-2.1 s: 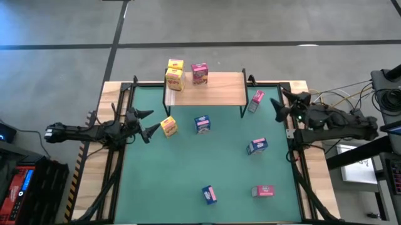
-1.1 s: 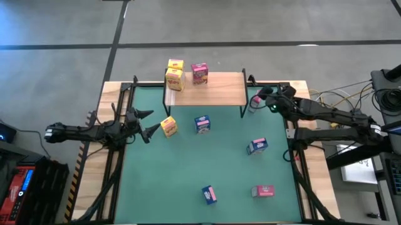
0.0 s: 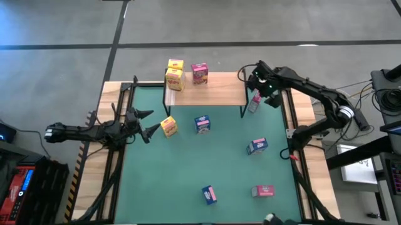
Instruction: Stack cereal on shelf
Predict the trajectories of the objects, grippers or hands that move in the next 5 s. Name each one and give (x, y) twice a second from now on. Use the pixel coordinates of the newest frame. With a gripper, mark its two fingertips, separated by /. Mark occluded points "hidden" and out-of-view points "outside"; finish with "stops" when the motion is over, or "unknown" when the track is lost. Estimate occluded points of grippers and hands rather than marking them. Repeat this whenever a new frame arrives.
pink cereal box: (256, 101) (256, 101) (256, 101) (258, 102) (264, 98) (271, 95) (255, 91) (230, 92) (213, 90) (208, 88) (206, 88)
robot's right gripper: (250, 89)/(261, 99) (249, 89)/(261, 98) (252, 90)/(259, 96) (257, 94)/(261, 97) (264, 90)/(268, 93) (269, 86)/(274, 89) (253, 85)/(258, 83) (229, 89)/(232, 84) (212, 87)/(213, 82) (209, 88)/(210, 82) (208, 89)/(208, 84)

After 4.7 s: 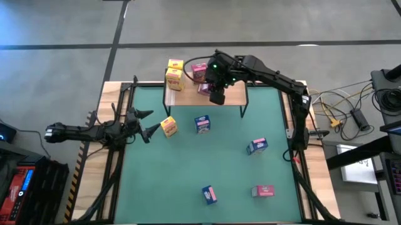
pink cereal box: (207, 89) (205, 88) (204, 88) (203, 88) (203, 88) (202, 88) (202, 87) (201, 85) (200, 82) stops
robot's right gripper: (209, 88)/(210, 82) (207, 90)/(208, 84) (207, 91)/(207, 85) (207, 90)/(207, 84) (206, 92)/(206, 83) (204, 91)/(204, 82) (202, 90)/(202, 81) (201, 88)/(201, 82) (201, 84)/(201, 77) stops

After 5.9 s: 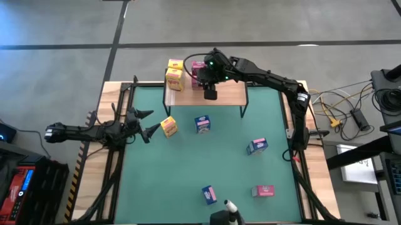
blue cereal box: (202, 124) (202, 124) (202, 124) (202, 124) (202, 124) (202, 124) (202, 124) (203, 124) (204, 124) (214, 120) (222, 110)
robot's right gripper: (198, 83)/(198, 75) (198, 85)/(199, 72) (198, 82)/(200, 67) (205, 100)/(204, 85) (205, 121)/(202, 106) (200, 128)/(197, 114) (200, 129)/(196, 116) (200, 129)/(197, 117) (200, 126)/(199, 120) (208, 125)/(207, 119) (221, 111)/(220, 104)

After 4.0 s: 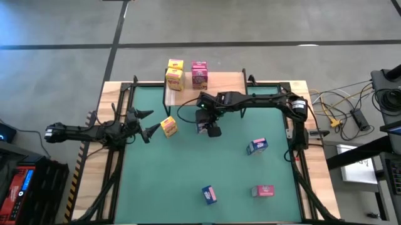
blue cereal box: (204, 124) (214, 120) (222, 110) (225, 88) (224, 75) (223, 72) stops
robot's right gripper: (200, 126)/(199, 120) (208, 125)/(207, 119) (221, 111)/(220, 104) (224, 88)/(225, 81) (222, 74)/(223, 67) (222, 74)/(222, 67) (223, 71)/(224, 64) (223, 73)/(223, 64) (224, 74)/(225, 59) (229, 68)/(232, 52) (236, 81)/(243, 68)

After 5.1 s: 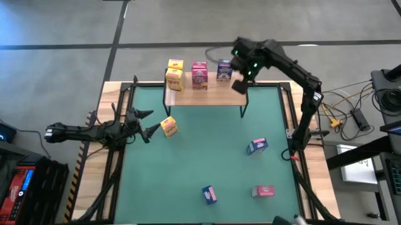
robot's right gripper: (235, 88)/(242, 75) (227, 122)/(234, 109) (213, 156)/(224, 144) (206, 185)/(216, 172) (201, 194)/(212, 183) (200, 202)/(211, 191) (203, 201)/(216, 191) (204, 199)/(215, 191) (205, 199)/(215, 192) (206, 198)/(214, 193) (207, 198)/(212, 194)

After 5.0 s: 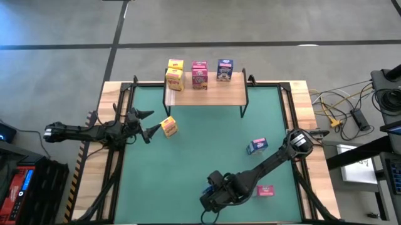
blue cereal box: (211, 194) hidden hidden hidden (228, 86) (225, 81) stops
robot's right gripper: (207, 198)/(212, 194) (212, 188)/(216, 182) (222, 153)/(224, 146) (228, 110)/(229, 103) (227, 89)/(228, 83) (224, 83)/(224, 77) stops

